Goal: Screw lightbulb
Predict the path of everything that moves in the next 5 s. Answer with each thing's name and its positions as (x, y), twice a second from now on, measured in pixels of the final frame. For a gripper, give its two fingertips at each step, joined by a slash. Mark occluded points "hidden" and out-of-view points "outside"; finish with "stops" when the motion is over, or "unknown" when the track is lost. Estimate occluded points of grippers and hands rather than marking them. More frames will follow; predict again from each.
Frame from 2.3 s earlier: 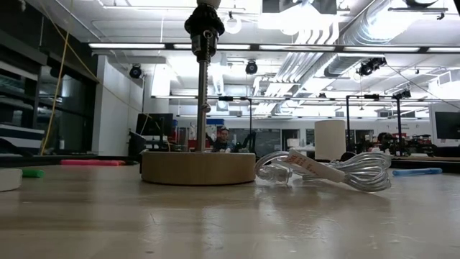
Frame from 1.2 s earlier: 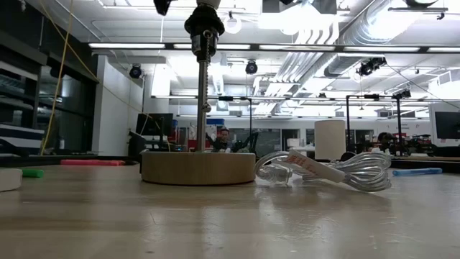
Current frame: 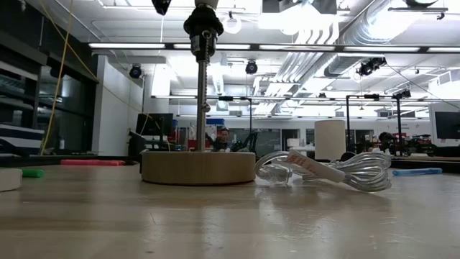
robot's left gripper: outside outside (202, 3)/(202, 3) (205, 5)/(205, 5) (214, 12)/(214, 12) (218, 10)/(218, 10) (218, 14)/(218, 14) (221, 11)/(221, 11) (220, 13)/(220, 13) (214, 4)/(214, 4) outside

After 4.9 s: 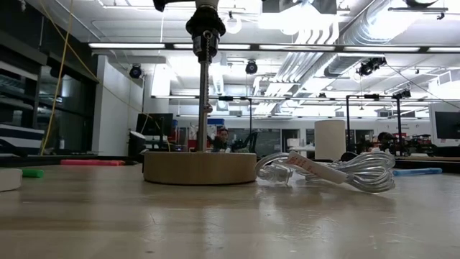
white light bulb: (207, 1) (207, 1) (207, 1) (207, 1) (207, 1) (207, 1) (207, 1) (206, 1) (207, 1) (207, 1) (236, 83)
robot's left gripper: outside outside (182, 4)/(182, 4) outside outside outside outside outside outside outside outside

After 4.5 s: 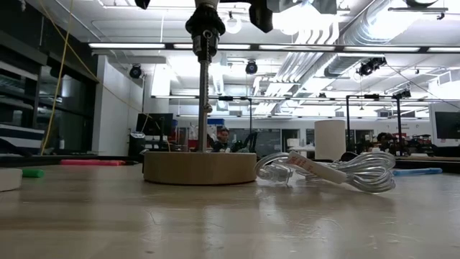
white light bulb: (207, 1) (236, 83) (265, 150) (294, 155) (322, 156) (361, 157) (401, 158) (415, 159) (366, 93) hidden hidden
robot's right gripper: outside outside outside (291, 47)/(291, 47) (319, 117)/(335, 111) (334, 128)/(363, 124) (363, 116)/(362, 121) (386, 179)/(381, 173) (346, 117)/(346, 116) outside outside

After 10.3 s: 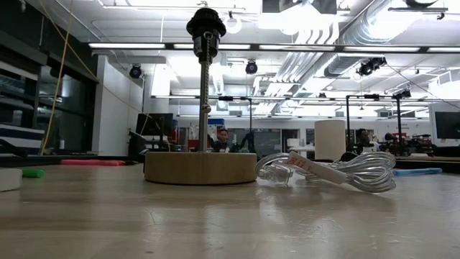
robot's left gripper: outside outside outside outside outside outside outside outside outside outside (140, 73)/(140, 73)

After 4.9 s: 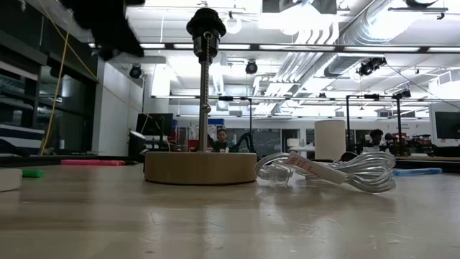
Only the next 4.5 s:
white light bulb: hidden hidden hidden (264, 1) (297, 3) (303, 2) (301, 2) hidden (296, 1) (317, 4)
lamp with round wooden base: (202, 108) (202, 108) (211, 108) (262, 109) (293, 108) (303, 108) (310, 110) (316, 111) stops
bundled clear power cord with tag: (326, 171) (326, 171) (333, 170) (388, 167) (419, 165) (427, 164) (431, 164) (435, 164) stops
robot's left gripper: (144, 57)/(144, 56) (128, 138)/(128, 138) (144, 184)/(144, 184) (207, 177)/(207, 177) (236, 174)/(236, 174) (239, 172)/(239, 172) (248, 165)/(248, 165) (265, 150)/(265, 150) (266, 151)/(266, 151) (263, 153)/(263, 153)
robot's right gripper: outside outside outside outside outside/(310, 1) outside outside outside outside outside/(326, 6)

